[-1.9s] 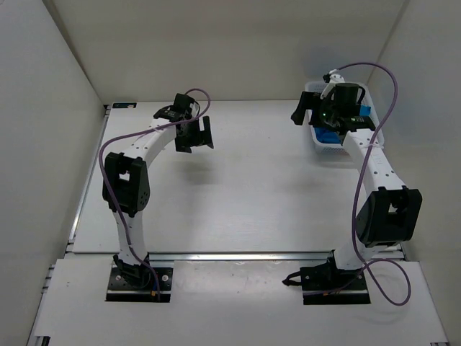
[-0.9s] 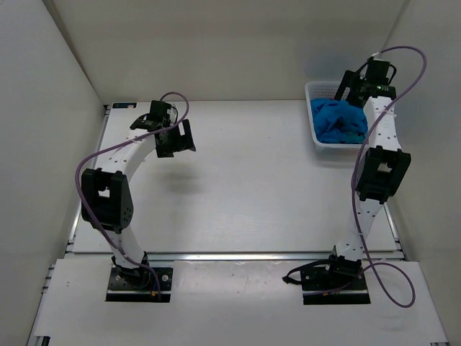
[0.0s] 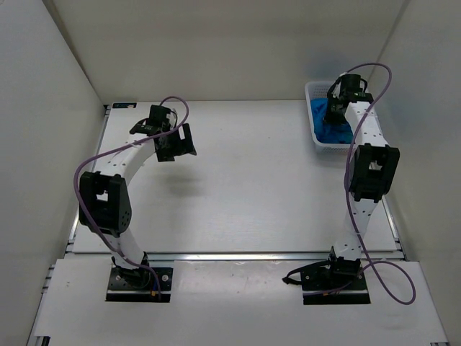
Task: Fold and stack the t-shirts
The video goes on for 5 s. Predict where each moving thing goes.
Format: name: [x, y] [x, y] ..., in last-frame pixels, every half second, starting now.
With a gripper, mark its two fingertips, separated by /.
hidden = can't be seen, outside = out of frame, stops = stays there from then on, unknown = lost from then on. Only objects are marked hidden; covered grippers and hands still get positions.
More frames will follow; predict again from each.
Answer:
blue t-shirt: [339, 121] [341, 110] [312, 79] [242, 146] [231, 169] [230, 171] [230, 171] [230, 171] [230, 171] [230, 180] [229, 190]
robot's left gripper: [174, 159]/[195, 153] [171, 154]/[192, 148] [173, 152]/[194, 145] [170, 151]/[191, 144] [166, 169]/[188, 161] [153, 165]/[174, 154] [151, 160]/[168, 148] [161, 158]/[169, 152] [167, 159]/[167, 159] [165, 186]/[165, 186] [164, 192]/[164, 192]
robot's right gripper: [324, 123]/[325, 123] [346, 70]/[347, 70] [309, 10]/[310, 9] [302, 72]/[305, 69] [292, 127]/[313, 128] [274, 119]/[295, 118] [261, 101]/[281, 101] [257, 112]/[275, 113] [256, 113]/[272, 116] [259, 128]/[269, 129] [273, 152]/[286, 154]

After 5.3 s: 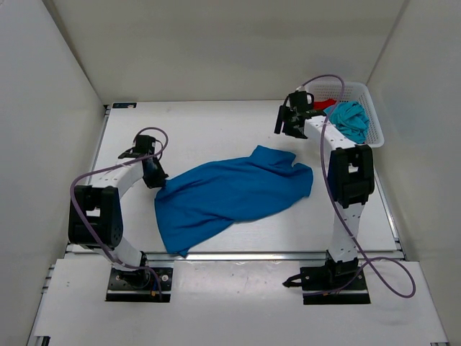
blue t-shirt: [229, 196] [229, 196] [226, 162] [230, 95] [248, 98] [253, 151] [244, 148] [243, 121] [248, 110] [242, 151] [241, 167]
robot's left gripper: [164, 185]/[164, 185] [165, 185]/[165, 185] [162, 147]/[162, 147] [143, 54]/[143, 54] [73, 53]/[73, 53] [131, 55]/[131, 55] [176, 116]/[176, 116] [149, 83]/[149, 83] [88, 78]/[88, 78] [125, 76]/[125, 76] [164, 135]/[164, 135]
robot's right gripper: [278, 132]/[293, 135] [281, 156]/[295, 159] [283, 118]/[283, 118] outside [420, 49]/[420, 49] [382, 31]/[382, 31] [305, 82]/[305, 82] [332, 58]/[332, 58] [410, 43]/[410, 43] [355, 40]/[355, 40] [295, 93]/[295, 93]

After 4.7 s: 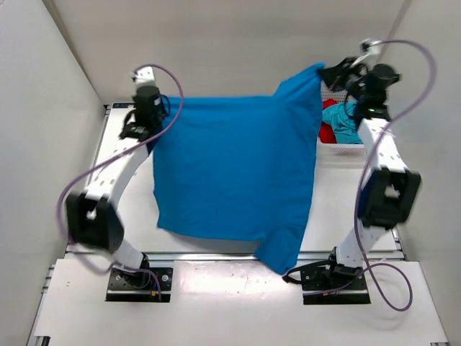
blue t-shirt: [240, 167] [241, 169] [240, 175] [240, 177] [240, 177] [240, 177] [237, 163] [236, 159] stops
robot's left gripper: [154, 104]/[154, 104] [162, 130]/[162, 130] [160, 155]/[163, 154] [142, 166]/[164, 158] [169, 155]/[182, 151] [170, 171]/[182, 166] [171, 145]/[184, 140] [151, 148]/[172, 140] [137, 201]/[155, 190] [139, 190]/[154, 180] [151, 182]/[151, 182]
robot's right gripper: [317, 70]/[317, 70] [294, 88]/[294, 88] [301, 134]/[301, 134] [300, 150]/[318, 149] [281, 132]/[297, 131] [277, 141]/[292, 142] [275, 127]/[289, 129] [273, 113]/[288, 113] [270, 191]/[286, 186] [270, 217]/[283, 207] [272, 220]/[283, 212]

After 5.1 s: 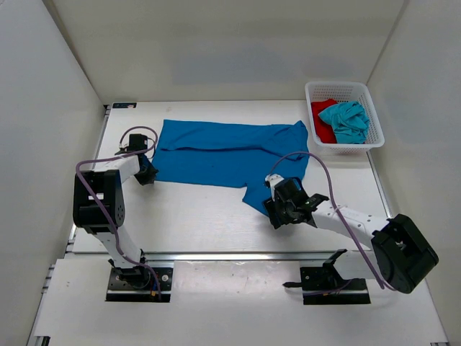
blue t-shirt: [236, 159] [236, 159] [236, 159] [233, 162] [228, 163] [227, 155] [227, 152] [224, 157] [217, 168] [214, 181] [214, 185]
robot's left gripper: [151, 181]/[151, 181] [147, 184]/[157, 178] [144, 181]/[154, 174] [147, 193]/[147, 193] [151, 170]/[151, 170] [149, 161]/[149, 161] [140, 162]/[156, 147] [150, 141]/[168, 128] [165, 167]/[183, 156] [169, 228]/[193, 222] [163, 188]/[184, 180]
robot's right gripper: [272, 221]/[283, 215] [278, 211]/[279, 211] [281, 212]/[281, 212] [282, 215]/[282, 215] [285, 175]/[285, 175] [289, 135]/[289, 135] [281, 131]/[299, 124] [263, 146]/[281, 140] [264, 159]/[281, 159] [247, 133]/[262, 132] [239, 136]/[258, 134]

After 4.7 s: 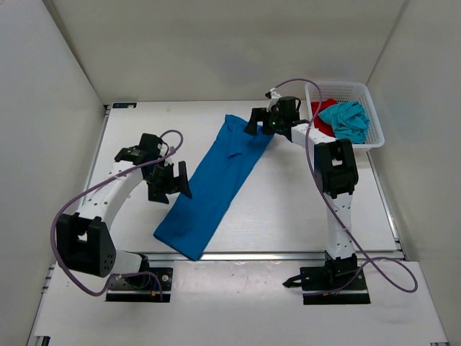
blue t-shirt: [214, 185] [214, 185] [221, 176] [232, 164] [232, 164] [232, 164] [232, 163] [233, 169] [234, 171] [237, 158] [237, 154]
robot's left gripper: [169, 202]/[192, 197] [155, 181]/[177, 173] [147, 183]/[169, 174] [156, 191]/[178, 184] [171, 212]/[192, 209] [187, 213]/[200, 211] [198, 212]/[200, 212] [197, 222]/[199, 222] [201, 221]/[202, 221] [215, 173]/[216, 173] [214, 157]/[215, 156]
robot's right gripper: [244, 130]/[260, 128] [232, 150]/[250, 148] [241, 142]/[258, 144] [247, 112]/[261, 115] [239, 150]/[258, 144] [236, 217]/[251, 205] [235, 231]/[248, 220] [242, 229]/[242, 229] [247, 227]/[247, 227] [254, 181]/[254, 181] [257, 162]/[257, 162]

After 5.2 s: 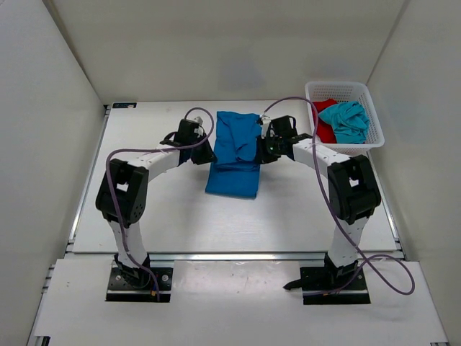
blue t-shirt: [237, 154] [237, 154] [237, 154] [237, 154] [237, 154] [237, 154] [237, 154] [237, 159] [236, 171] [236, 174] [238, 169]
robot's left gripper: [212, 160]/[216, 158] [189, 161]/[208, 152] [182, 187]/[202, 180] [174, 194]/[195, 187] [171, 197]/[193, 190] [188, 194]/[207, 190] [202, 190]/[212, 189] [211, 192]/[211, 192] [204, 203]/[204, 203] [218, 153]/[218, 153] [220, 141]/[221, 141]
robot's right gripper: [255, 161]/[256, 161] [253, 162]/[268, 156] [234, 176]/[247, 168] [229, 166]/[241, 160] [232, 144]/[245, 139] [248, 172]/[262, 165] [244, 197]/[254, 194] [249, 197]/[249, 197] [256, 213]/[256, 213] [267, 157]/[267, 157] [265, 142]/[265, 142]

